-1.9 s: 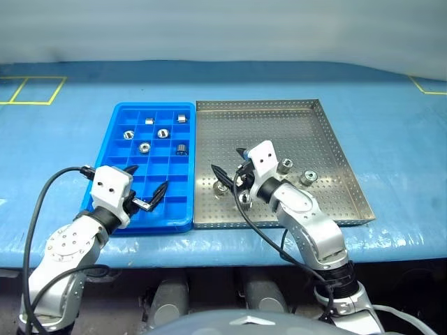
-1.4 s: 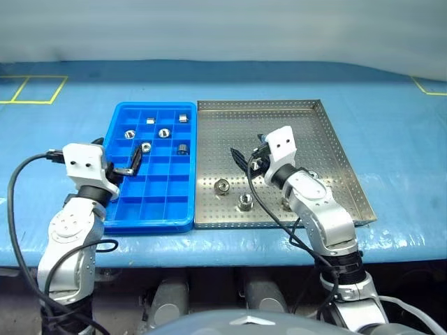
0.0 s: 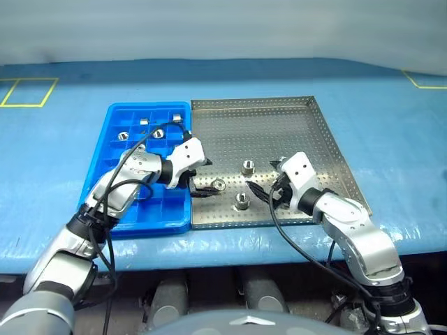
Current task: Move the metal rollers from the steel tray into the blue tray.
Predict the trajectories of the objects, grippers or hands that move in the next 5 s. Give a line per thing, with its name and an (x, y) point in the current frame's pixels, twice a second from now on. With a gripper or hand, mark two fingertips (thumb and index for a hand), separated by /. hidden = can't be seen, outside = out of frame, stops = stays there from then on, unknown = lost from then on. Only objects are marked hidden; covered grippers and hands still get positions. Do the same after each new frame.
metal roller: (218, 186) (215, 179) (212, 170) (195, 149) (119, 153) (112, 158) hidden hidden (108, 173) stops
metal roller: (248, 167) (246, 167) (246, 167) (247, 167) (256, 169) (258, 170) (255, 169) (252, 169) (247, 168) (245, 149) (247, 138)
metal roller: (281, 164) hidden hidden hidden (292, 168) (292, 168) hidden hidden hidden (277, 163) (277, 163)
metal roller: hidden hidden hidden (304, 175) (313, 180) (315, 181) (311, 179) (309, 178) (305, 175) (302, 173) (301, 173)
left gripper: (212, 163)/(222, 193) (212, 163)/(219, 187) (209, 159)/(216, 176) (189, 144)/(199, 155) (113, 153)/(127, 155) (105, 158)/(121, 158) (136, 153)/(154, 159) (179, 142)/(199, 156) (213, 146)/(231, 165) (226, 153)/(242, 173) (228, 144)/(244, 164)
right gripper: (246, 181)/(270, 163) (244, 181)/(267, 162) (241, 180)/(265, 161) (234, 179)/(257, 160) (196, 183)/(216, 158) (185, 189)/(203, 162) (198, 187)/(218, 162) (220, 183)/(242, 161) (233, 182)/(256, 163) (235, 183)/(260, 164) (235, 183)/(260, 164)
human hand: outside outside outside outside outside outside outside (444, 257)/(439, 239) (329, 200)/(324, 186) (246, 151)/(245, 138) (289, 185)/(286, 173)

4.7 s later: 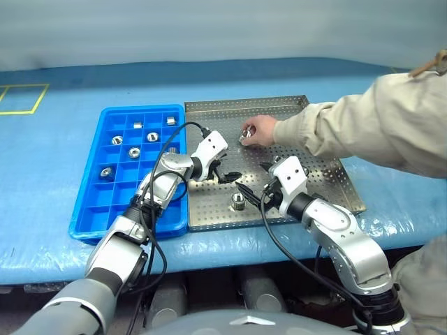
metal roller: (107, 174) (107, 173) (106, 174) (92, 183) (78, 193) (72, 197) (72, 196) (87, 187) (121, 167) (126, 165) (124, 165)
metal roller: (245, 136) (247, 139) (245, 140) (231, 138) (217, 136) (213, 137) (206, 129) (178, 103) (123, 140) (124, 173) (130, 184)
metal roller: (238, 202) (239, 201) (238, 201) (228, 200) (218, 200) (214, 200) (215, 200) (220, 200) hidden hidden hidden
metal roller: (277, 163) (277, 163) (277, 162) (263, 159) (250, 156) (245, 155) (245, 155) (258, 158) (288, 166) stops
metal roller: (301, 173) (301, 173) (300, 172) (287, 167) (273, 163) (267, 162) (267, 162) hidden (312, 178) stops
metal roller: hidden hidden hidden hidden (261, 189) (257, 188) (256, 188) hidden hidden (299, 203) (298, 202)
left gripper: (227, 154)/(242, 174) (228, 134)/(246, 153) (228, 113)/(249, 129) (218, 120)/(241, 131) (208, 126)/(232, 133) (206, 134)/(223, 136) (199, 127)/(215, 129) (168, 102)/(189, 105) (110, 138)/(135, 142) (113, 174)/(136, 175) (123, 178)/(145, 180)
right gripper: (235, 183)/(260, 164) (235, 182)/(260, 164) (235, 181)/(260, 163) (233, 182)/(258, 164) (231, 183)/(256, 165) (232, 184)/(257, 167) (229, 183)/(254, 166) (213, 183)/(236, 162) (183, 189)/(201, 161) (178, 199)/(193, 168) (182, 198)/(198, 168)
human hand: (242, 143)/(243, 129) (334, 223)/(330, 214) (427, 303)/(421, 300) (418, 292)/(411, 291) (409, 281)/(400, 281) (403, 272)/(395, 273) (403, 273)/(394, 274) (413, 291)/(405, 292) (432, 332)/(424, 328) (432, 333)/(423, 328) (426, 330)/(418, 326)

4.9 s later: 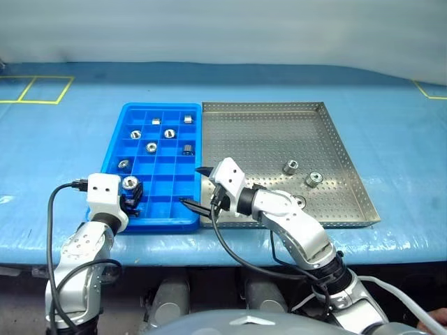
metal roller: (124, 165) hidden (114, 170) (102, 177) (99, 179) (99, 179) (98, 179) (97, 181) (94, 183) (96, 181) (119, 167)
metal roller: (130, 184) hidden hidden hidden hidden hidden hidden (117, 202) (115, 203) hidden (137, 189)
metal roller: hidden hidden (242, 202) (235, 200) (231, 188) (230, 174) (228, 163) (226, 162) (222, 161) (191, 120) (122, 151)
metal roller: (291, 167) (290, 167) hidden (271, 161) hidden hidden (268, 159) (266, 159) (263, 158) (266, 158) (287, 165)
metal roller: (314, 179) (313, 179) (305, 174) (293, 170) (291, 169) (291, 169) (291, 169) (289, 168) (286, 167) (289, 167) (310, 177)
metal roller: (298, 202) hidden hidden (279, 195) (276, 194) (276, 194) (275, 194) (274, 193) (272, 192) hidden hidden
left gripper: (121, 183)/(140, 184) (131, 158)/(163, 167) (191, 149)/(212, 173) (219, 174)/(229, 202) (216, 165)/(228, 191) (213, 151)/(230, 174) (208, 133)/(230, 150) (216, 148)/(236, 161) (215, 156)/(229, 165) (182, 118)/(201, 123) (108, 151)/(133, 155)
right gripper: (180, 200)/(196, 170) (193, 191)/(210, 163) (233, 186)/(254, 165) (247, 195)/(270, 176) (248, 195)/(271, 175) (246, 194)/(269, 174) (243, 193)/(266, 174) (240, 192)/(262, 173) (239, 192)/(262, 173) (225, 186)/(247, 166) (174, 188)/(190, 157)
human hand: (426, 331)/(418, 327) (424, 326)/(416, 325) (434, 288)/(427, 281) (247, 159)/(242, 154) (299, 221)/(290, 216) (374, 272)/(365, 267) outside outside outside outside outside

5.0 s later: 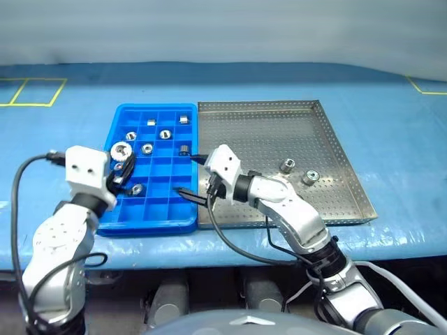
metal roller: (119, 167) (126, 165) (127, 164) (127, 165) hidden (113, 170) (113, 170) (113, 170) (113, 170) (118, 168) (130, 162)
metal roller: (137, 189) (143, 187) (144, 187) (144, 187) hidden (132, 193) (132, 193) (132, 193) (132, 193) hidden (149, 184)
metal roller: (122, 151) (113, 180) (115, 193) (115, 205) (110, 210) (105, 213) (105, 213) (105, 213) (105, 214) (108, 211) (118, 203)
metal roller: (287, 165) (293, 167) (294, 168) (293, 168) hidden hidden (278, 164) (267, 159) (256, 155) (206, 146) (171, 152)
metal roller: (310, 177) (316, 180) (317, 181) (317, 181) (313, 178) (306, 174) (306, 174) (306, 174) (305, 174) (309, 177) (321, 183)
metal roller: hidden (299, 204) (301, 205) (300, 204) hidden (288, 200) (288, 200) hidden hidden (295, 202) (303, 207)
left gripper: (108, 151)/(133, 155) (101, 175)/(129, 177) (103, 182)/(134, 183) (110, 179)/(147, 181) (169, 159)/(200, 174) (214, 170)/(239, 196) (227, 180)/(252, 209) (220, 179)/(245, 205) (212, 179)/(239, 201) (167, 175)/(198, 187) (138, 186)/(172, 190)
right gripper: (174, 188)/(190, 157) (172, 197)/(187, 165) (177, 198)/(192, 168) (189, 186)/(207, 160) (237, 149)/(262, 143) (257, 156)/(285, 151) (263, 159)/(291, 155) (255, 158)/(278, 152) (248, 157)/(265, 150) (200, 151)/(213, 140) (164, 159)/(178, 146)

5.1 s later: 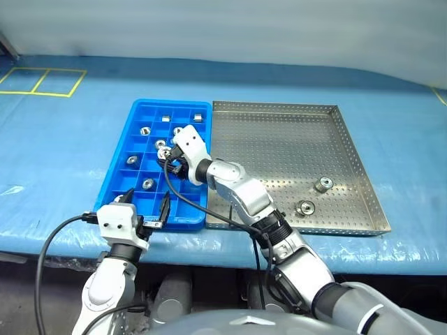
metal roller: (133, 161) (135, 160) (133, 161) (123, 165) (116, 169) (116, 170) (116, 170) (117, 169) (126, 165) (134, 161) (132, 162)
metal roller: (149, 184) (151, 184) (149, 184) (141, 188) (134, 191) (134, 192) (134, 192) (135, 191) (143, 188) (149, 184) (148, 185)
metal roller: (121, 202) (123, 201) (120, 202) (113, 208) (107, 212) (106, 213) (106, 213) (108, 211) (116, 206) (122, 202) (121, 203)
metal roller: (165, 154) (172, 159) (175, 164) (167, 166) (161, 168) (161, 168) (161, 168) (162, 168) (170, 166) (177, 164) (174, 166)
metal roller: (323, 185) (326, 185) (324, 184) (320, 182) hidden (308, 175) (300, 170) (248, 152) (192, 159) (186, 174) (188, 185)
metal roller: (305, 208) (307, 209) (307, 209) hidden (292, 200) (292, 200) (292, 200) (291, 202) (300, 205) (305, 209) (304, 208)
left gripper: (133, 188)/(168, 192) (138, 189)/(173, 195) (149, 185)/(182, 193) (167, 179)/(198, 191) (177, 178)/(206, 192) (181, 180)/(210, 195) (181, 180)/(209, 195) (168, 175)/(199, 188) (146, 187)/(179, 197) (143, 192)/(177, 201) (151, 186)/(185, 197)
right gripper: (158, 161)/(172, 148) (159, 162)/(179, 148) (180, 153)/(203, 139) (233, 143)/(258, 133) (276, 156)/(304, 148) (292, 168)/(320, 166) (290, 169)/(309, 167) (238, 152)/(255, 144) (184, 165)/(198, 152) (178, 179)/(194, 164) (196, 177)/(216, 159)

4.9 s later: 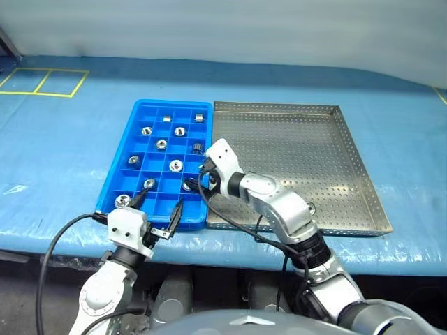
metal roller: (134, 161) (126, 165) (118, 168) (115, 170) (116, 170) (127, 164) (141, 158) (143, 157) stops
metal roller: (149, 184) (142, 188) (136, 191) (134, 192) (134, 192) (144, 187) (156, 181) hidden hidden hidden hidden
metal roller: (122, 202) (115, 207) (108, 211) (106, 213) (107, 213) (116, 206) (129, 198) (130, 197) stops
metal roller: (176, 165) (168, 167) (161, 169) (159, 170) (160, 170) (170, 167) (182, 163) hidden hidden hidden hidden
metal roller: (189, 185) (186, 185) (181, 187) (178, 187) (180, 187) (188, 185) hidden hidden hidden hidden hidden
metal roller: (306, 209) (298, 205) (293, 202) (285, 196) (270, 186) (198, 169) (174, 193) hidden hidden hidden hidden
left gripper: (149, 188)/(182, 198) (162, 179)/(194, 193) (171, 178)/(202, 191) (175, 180)/(205, 194) (177, 182)/(207, 199) (147, 193)/(181, 204) (131, 212)/(168, 221) (133, 210)/(171, 219) (136, 209)/(173, 220) (139, 208)/(175, 220) (140, 207)/(176, 219)
right gripper: (184, 181)/(204, 162) (242, 163)/(266, 149) (266, 184)/(291, 168) (272, 197)/(293, 182) (263, 191)/(277, 178) (191, 177)/(205, 161) (168, 201)/(180, 184) (167, 211)/(179, 189) (165, 215)/(179, 187) (164, 218)/(179, 186) (164, 218)/(179, 186)
human hand: outside outside outside outside outside outside (421, 308)/(409, 296) (340, 274)/(322, 265) (258, 240)/(243, 233) (176, 205)/(165, 202) (175, 204)/(162, 207)

